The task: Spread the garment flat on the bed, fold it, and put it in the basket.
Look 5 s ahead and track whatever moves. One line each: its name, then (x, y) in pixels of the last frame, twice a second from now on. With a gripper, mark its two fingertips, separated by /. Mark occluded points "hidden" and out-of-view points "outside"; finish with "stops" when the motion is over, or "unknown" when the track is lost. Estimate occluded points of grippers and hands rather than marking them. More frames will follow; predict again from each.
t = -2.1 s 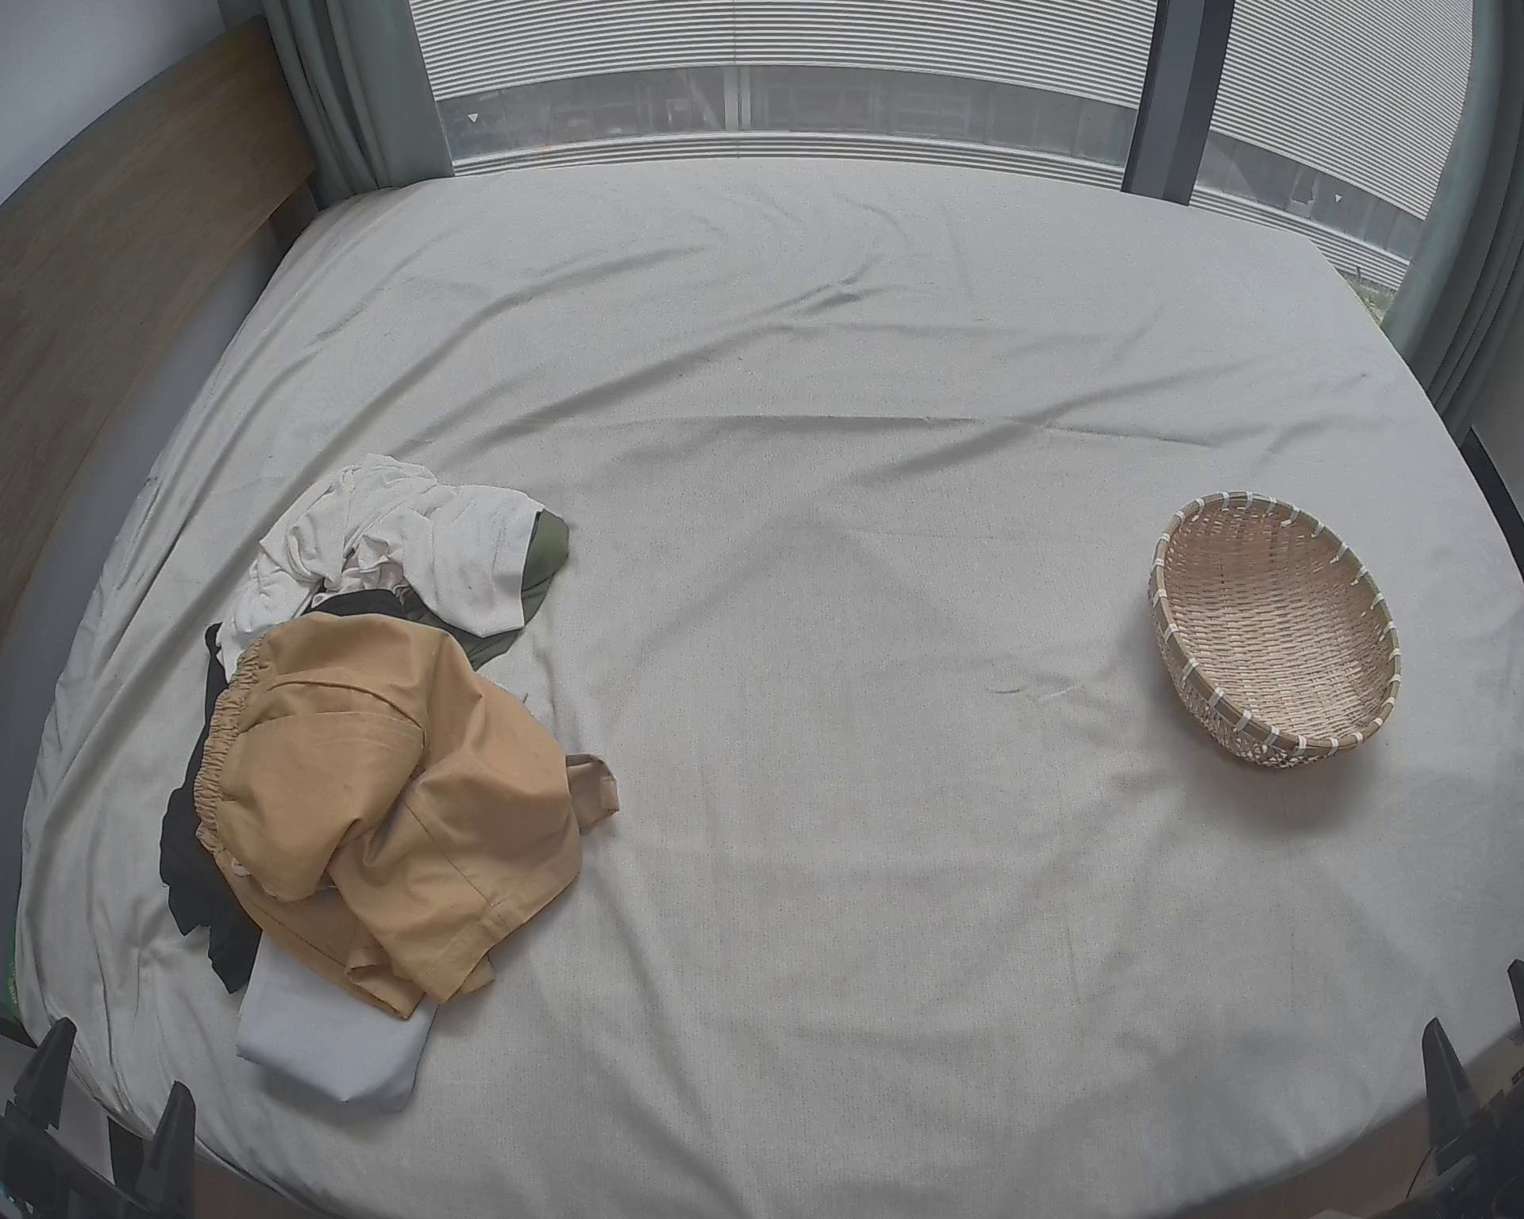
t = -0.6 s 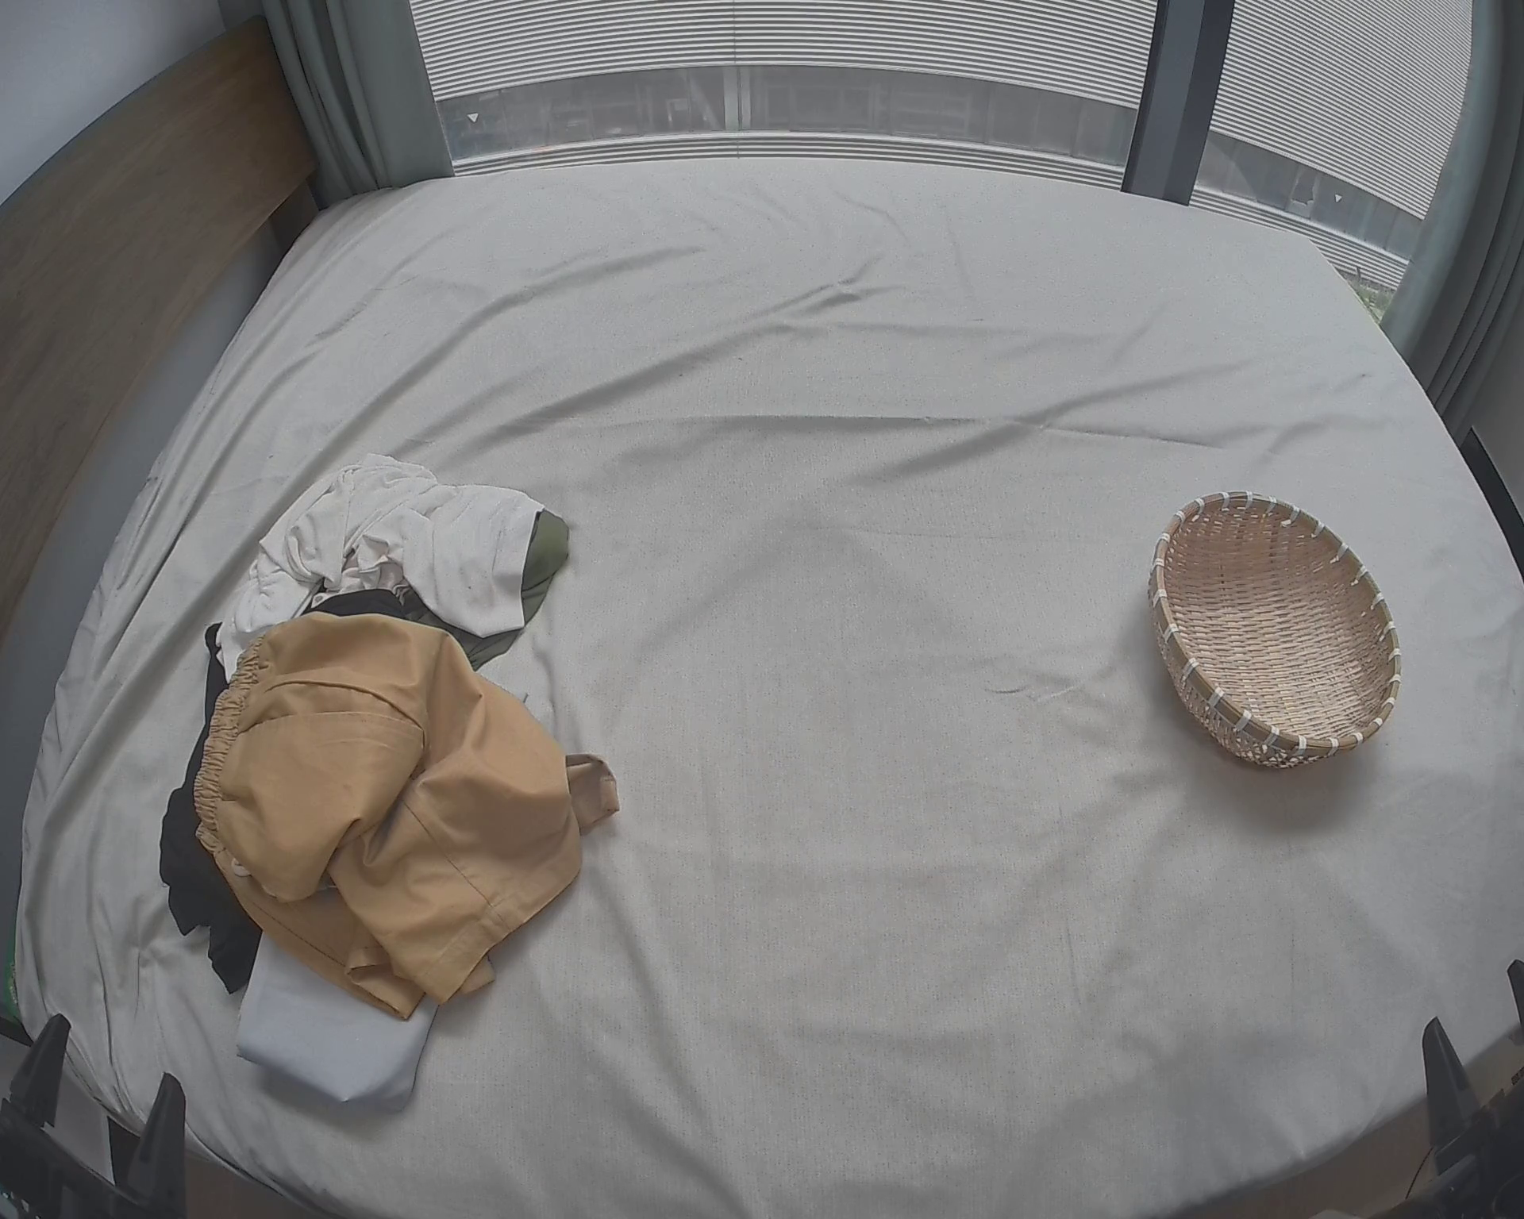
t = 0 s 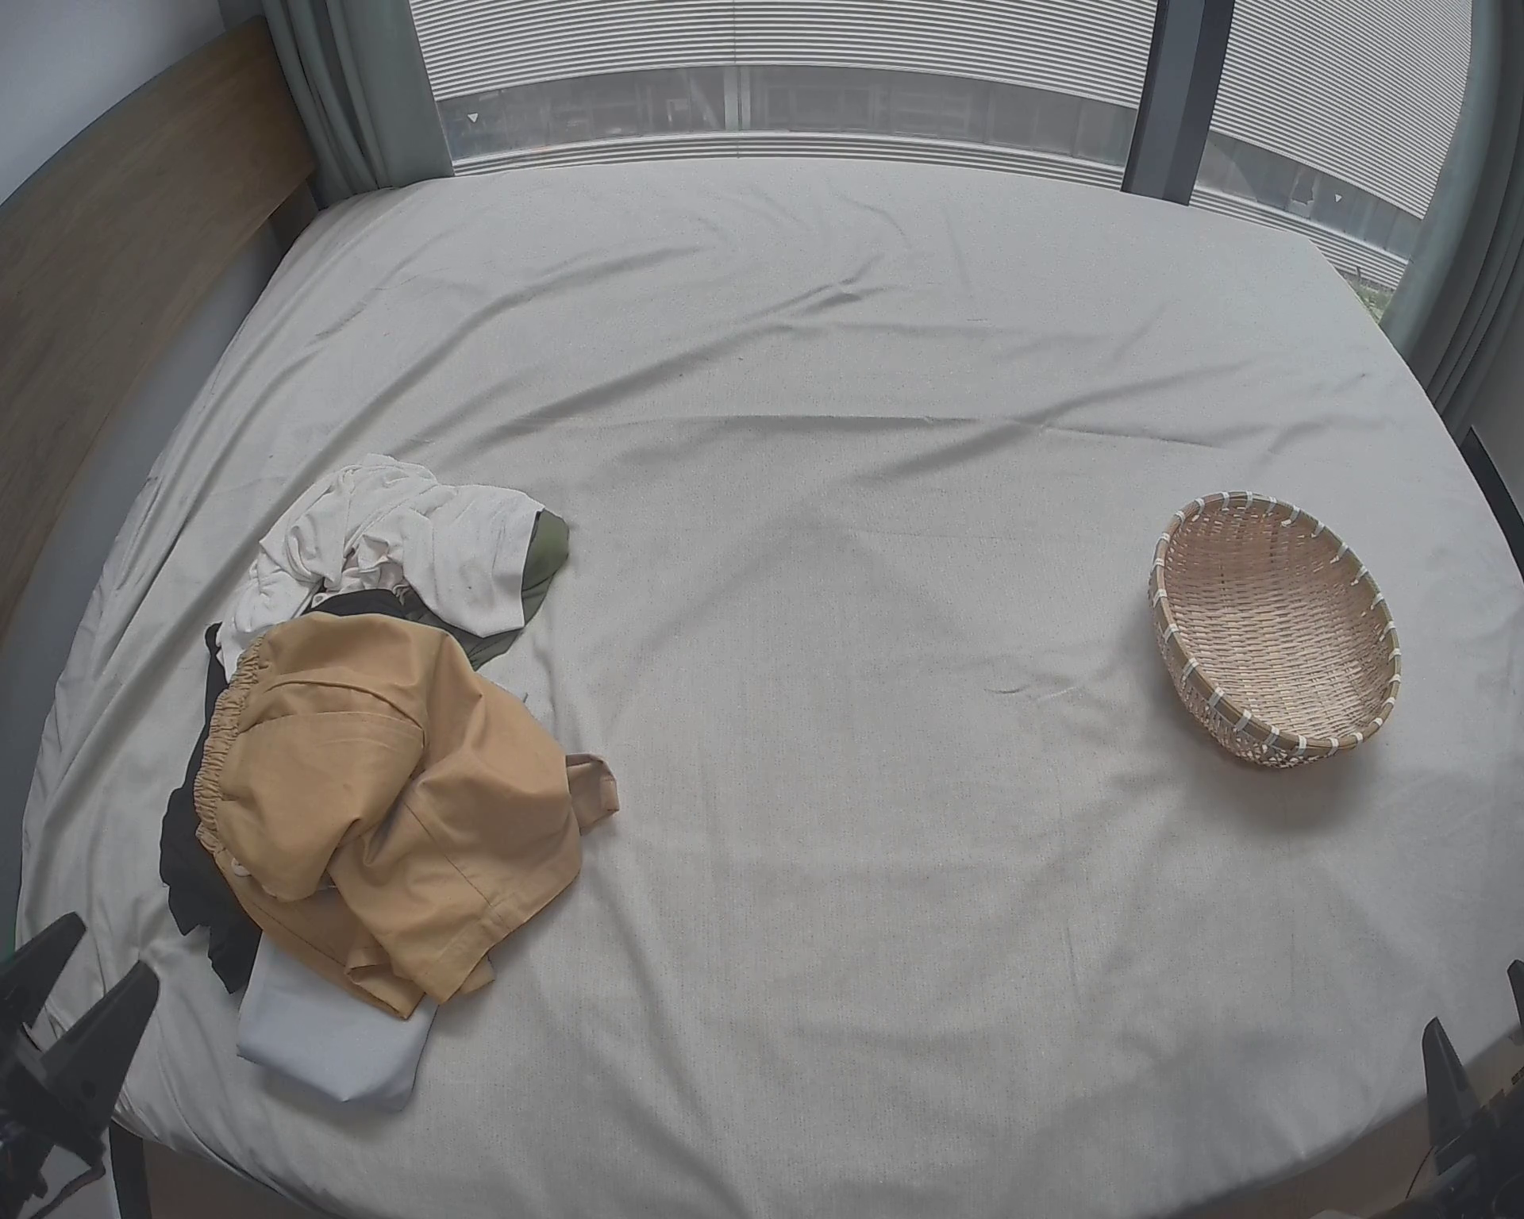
tan drawstring shorts: (393, 800) (393, 800) (393, 800) (393, 800) (393, 800) (393, 800) (393, 800) (393, 800) (393, 800) (402, 798) (424, 802)
robot's left gripper: (94, 911)/(158, 956) (285, 870)/(352, 849) (372, 912)/(448, 871) (414, 980)/(494, 938) (443, 970)/(518, 933) (440, 1012)/(516, 976) (439, 988)/(513, 948) (447, 965)/(522, 925) (464, 943)/(525, 909) (504, 925)/(509, 923) (643, 908)/(648, 906)

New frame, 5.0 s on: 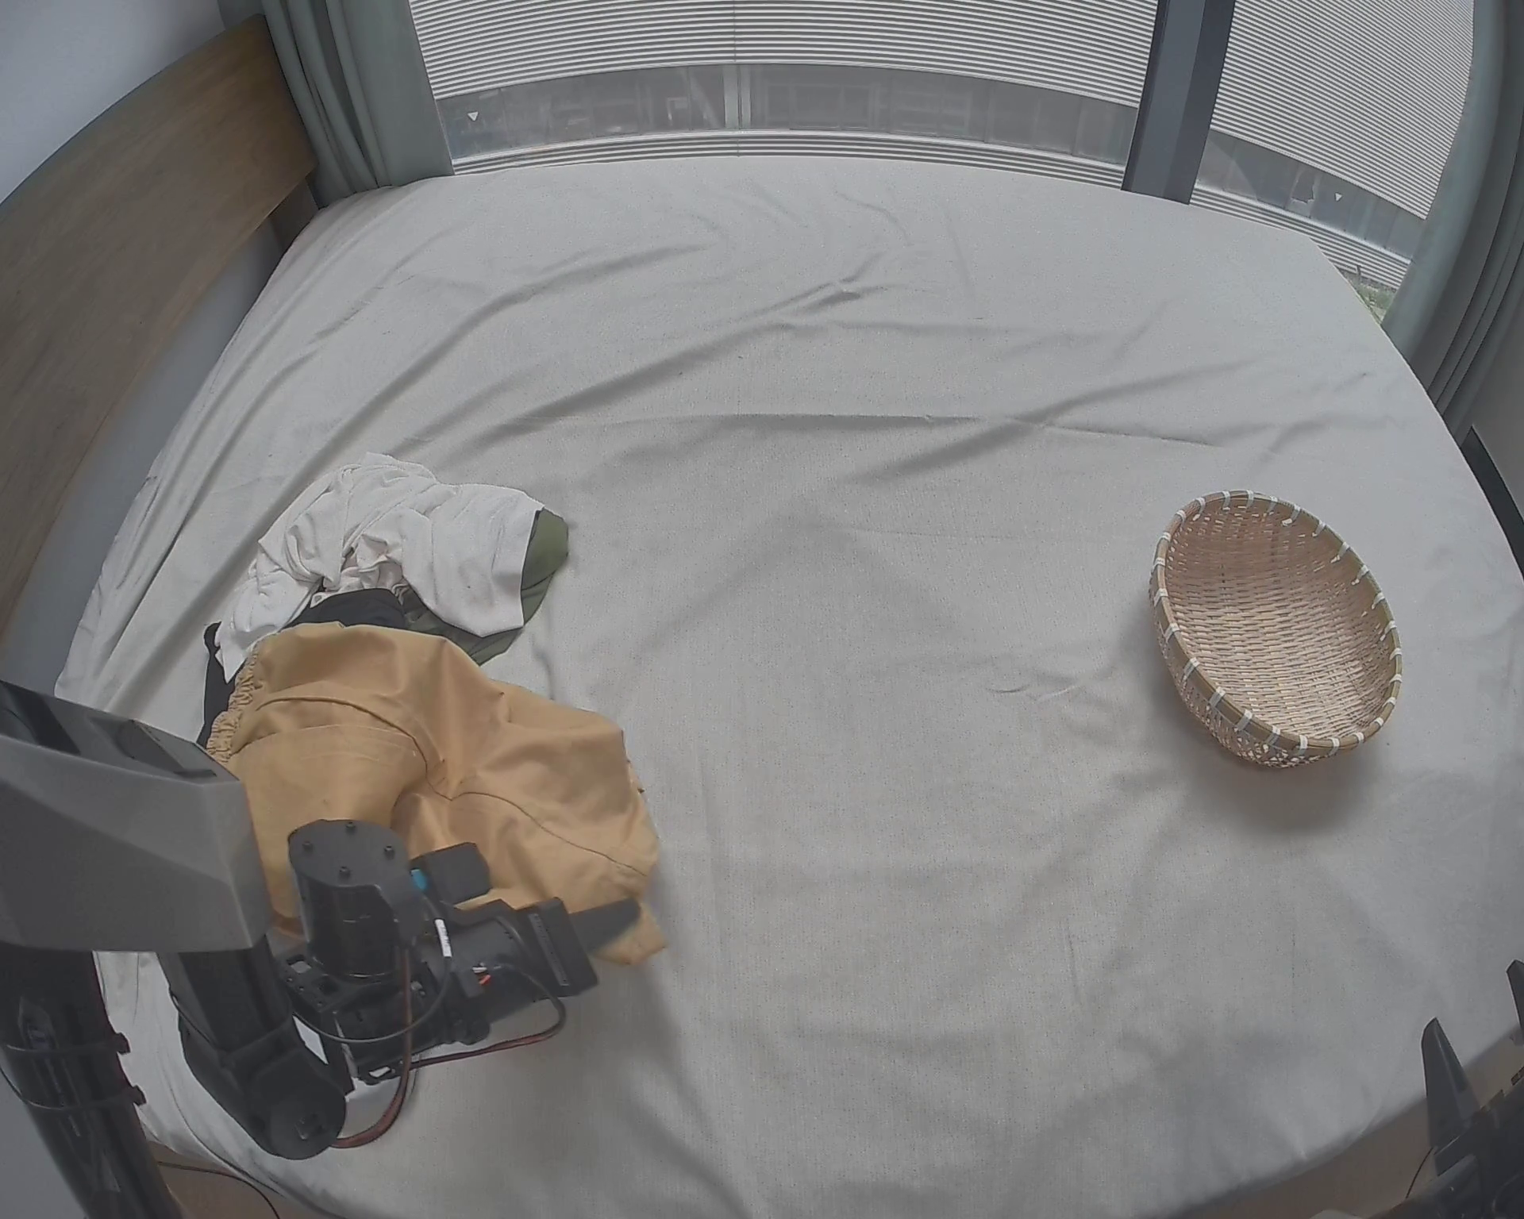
tan drawstring shorts: (424, 802) (525, 818) (618, 834) (703, 851) (758, 865) (762, 869) stops
robot's left gripper: (643, 908)/(648, 906) (795, 859)/(801, 858) (906, 859)/(912, 858) (1033, 848)/(1040, 848) (1078, 869)/(1086, 869) (1003, 851)/(1121, 845) (923, 851)/(1046, 841) (821, 827)/(944, 812) (662, 838)/(769, 814) (511, 892)/(600, 859) (512, 941)/(601, 911)

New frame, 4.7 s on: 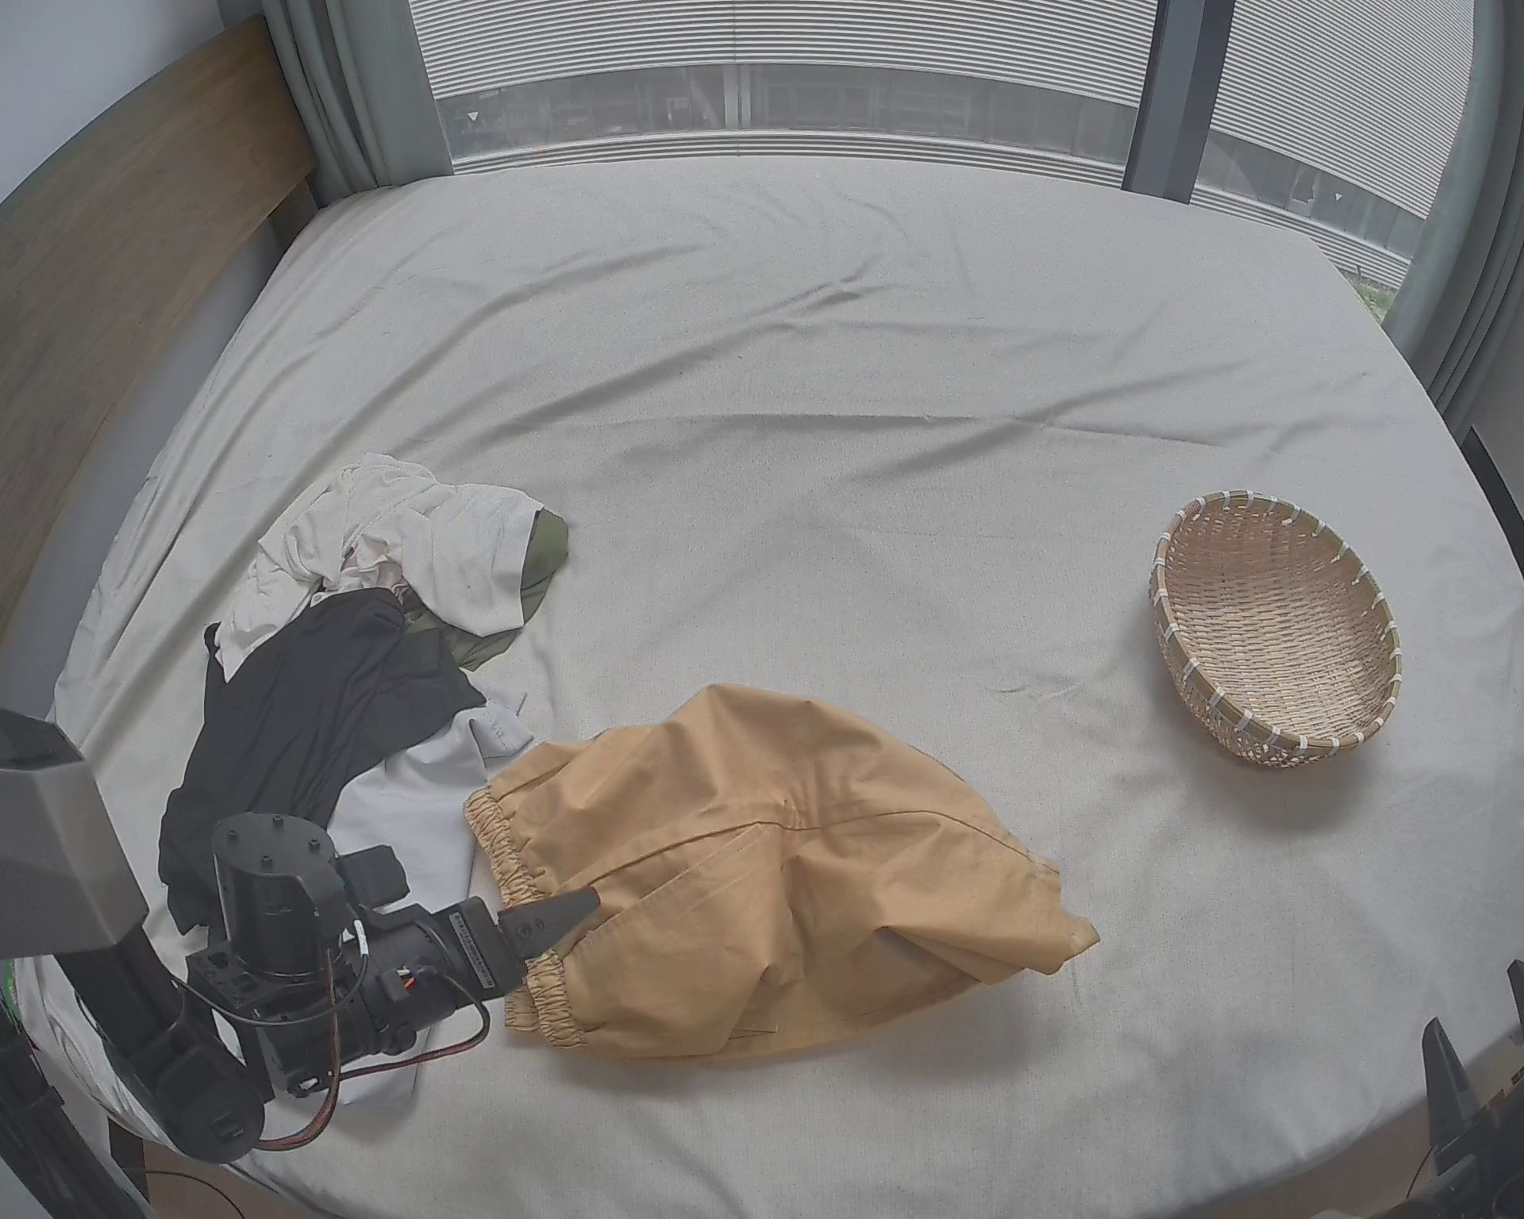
tan drawstring shorts: (755, 879) (755, 877) (755, 876) (754, 876) (753, 875) (753, 874) (753, 874) (754, 869) (752, 858) (743, 831) (738, 836)
robot's left gripper: (502, 935)/(592, 904) (525, 943)/(613, 915) (546, 945)/(636, 920) (551, 845)/(633, 808) (558, 859)/(644, 827) (531, 840)/(616, 809) (579, 866)/(671, 842) (619, 854)/(625, 852) (540, 684)/(545, 682) (536, 625)/(541, 623) (518, 639)/(523, 637)
robot's right gripper: (1440, 1014)/(1517, 960) (1440, 1014)/(1517, 960) (1440, 1014)/(1517, 960) (1440, 1014)/(1517, 960) (1440, 1014)/(1517, 960) (1440, 1014)/(1517, 960) (1440, 1014)/(1517, 960) (1440, 1014)/(1517, 960) (1438, 1016)/(1517, 959) (1517, 951)/outside (1491, 867)/(1501, 834)

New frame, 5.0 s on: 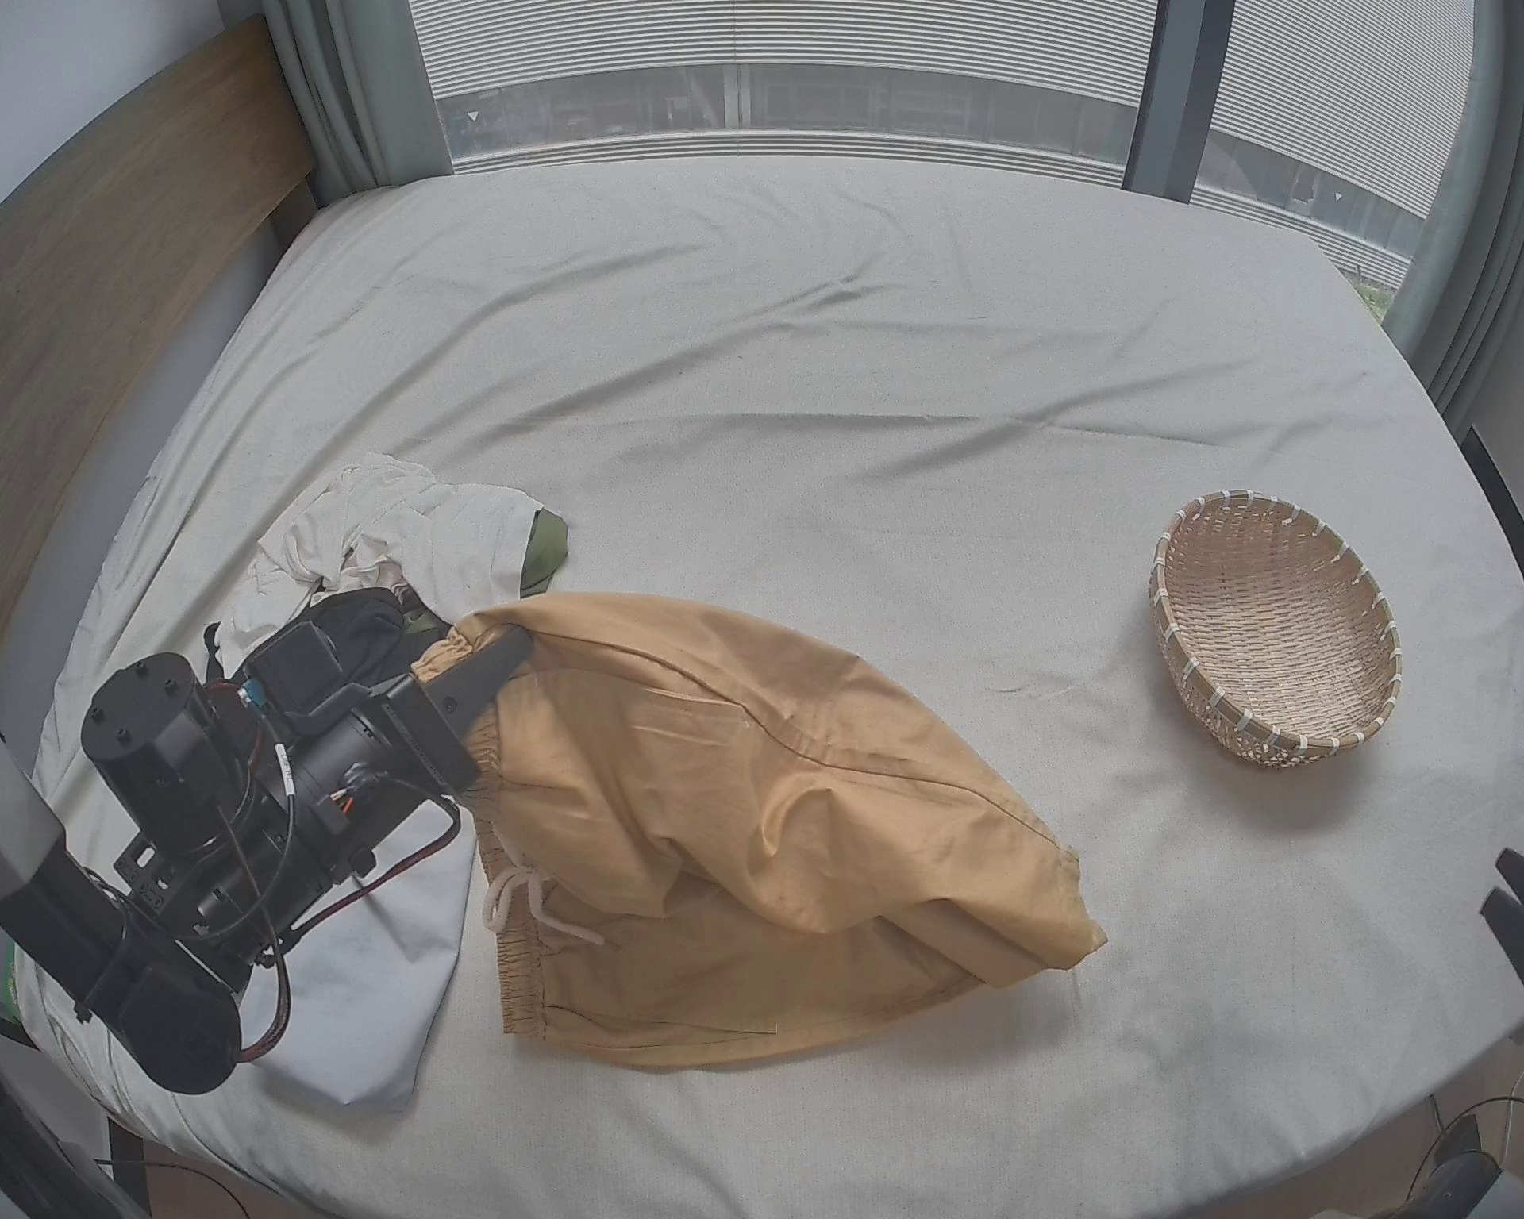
tan drawstring shorts: (738, 836) (738, 841) (737, 842) (736, 843) (738, 845) (744, 847) (747, 848) (749, 847) (750, 845) (788, 798) (820, 765)
robot's left gripper: (518, 639)/(523, 637) (519, 656)/(523, 655) (518, 667)/(523, 666) (502, 660)/(506, 659) (499, 670)/(504, 668) (502, 680)/(507, 678) (503, 687)/(508, 686) (500, 692)/(505, 691) (500, 693)/(505, 692) (526, 608)/(532, 606) (542, 569)/(547, 567)
robot's right gripper: (1491, 867)/(1501, 834) (1265, 748)/(1305, 767) (1127, 814)/(1189, 847) (1054, 835)/(1123, 866) (993, 840)/(1065, 863) (994, 798)/(1061, 820) (975, 768)/(1035, 796) (934, 788)/(996, 815) (975, 773)/(977, 774) (1087, 631)/(1089, 633) (1190, 578)/(1191, 580)

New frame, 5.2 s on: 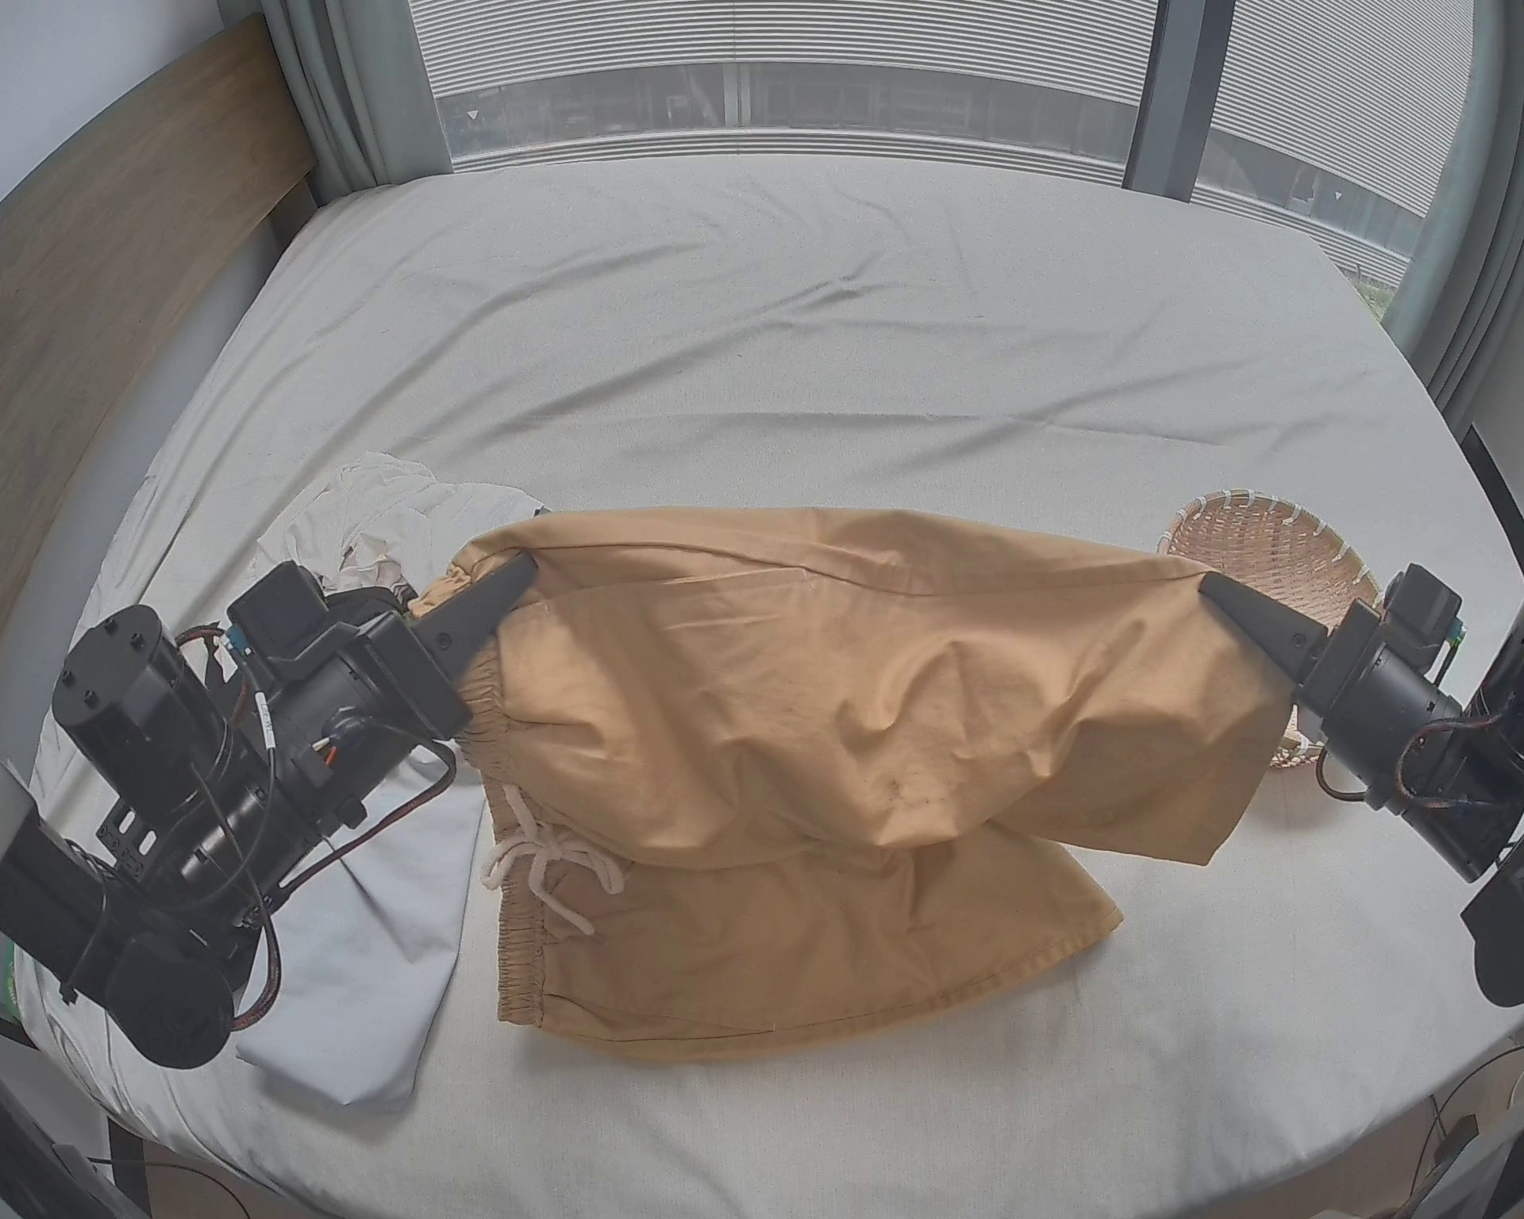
tan drawstring shorts: (829, 759) (819, 755) (810, 752) (803, 744) (803, 716) (800, 686) (795, 702) (767, 750) stops
robot's left gripper: (514, 563)/(519, 561) (466, 551)/(470, 548) (447, 549)/(451, 546) (443, 538)/(447, 535) (442, 484)/(446, 481) (486, 428)/(490, 425) (506, 467)/(554, 437) (489, 535)/(564, 487) (441, 635)/(526, 593) (509, 714)/(598, 696) (539, 756)/(630, 743)
robot's right gripper: (1218, 574)/(1219, 575) (1235, 581)/(1236, 583) (1235, 582)/(1236, 584) (1188, 556)/(1189, 558) (1154, 483)/(1155, 485) (1131, 425)/(1133, 427) (1085, 424)/(1118, 450) (1065, 512)/(1119, 544) (1066, 714)/(1127, 728) (1004, 836)/(1075, 830) (1013, 869)/(1023, 867)

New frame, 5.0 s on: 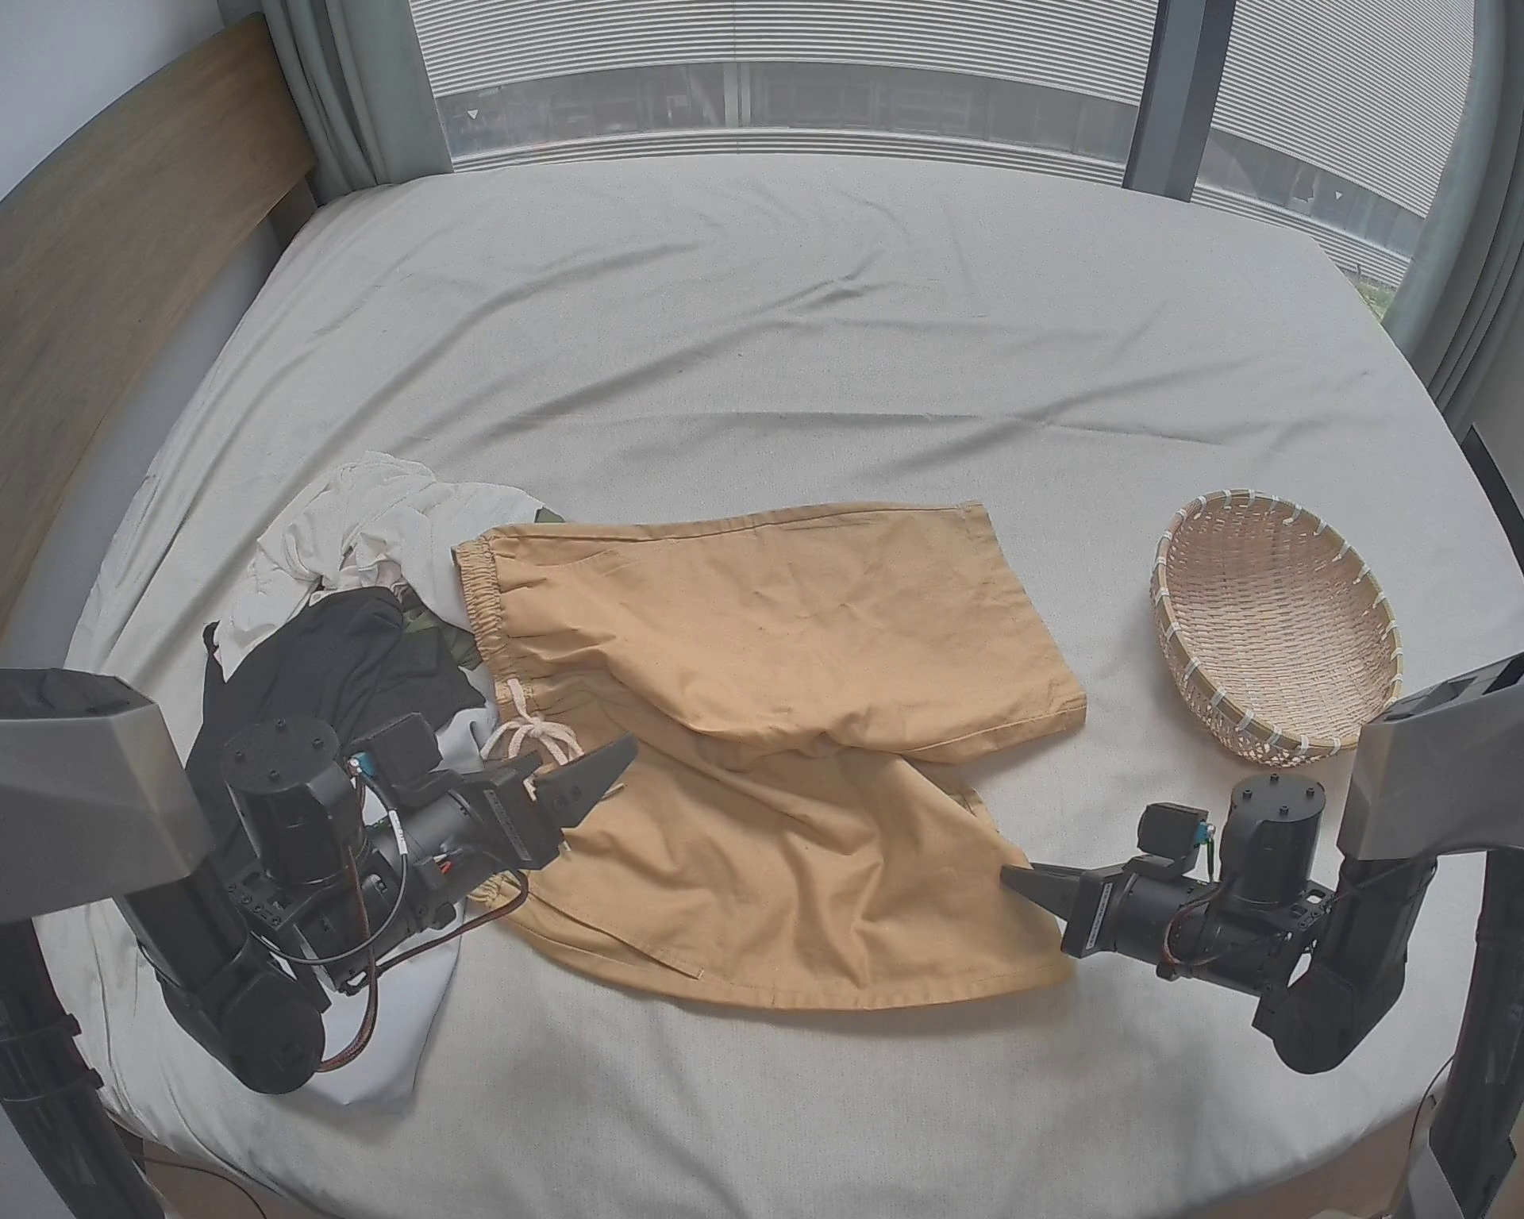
robot's left gripper: (539, 756)/(630, 743) (535, 765)/(626, 752) (534, 769)/(625, 757) (534, 767)/(626, 755) (535, 766)/(627, 754) (533, 766)/(624, 754) (533, 765)/(625, 753) (534, 774)/(626, 762) (533, 783)/(625, 771) (457, 829)/(542, 810) (432, 905)/(512, 883)
robot's right gripper: (1013, 869)/(1023, 867) (953, 952)/(957, 950) (916, 975)/(932, 968) (975, 893)/(1057, 882) (969, 888)/(1052, 882) (1000, 892)/(1005, 892) (1099, 818)/(1104, 819) (1113, 743)/(1117, 744) (1101, 718)/(1115, 720) (1065, 716)/(1145, 729) (1002, 827)/(1091, 818)

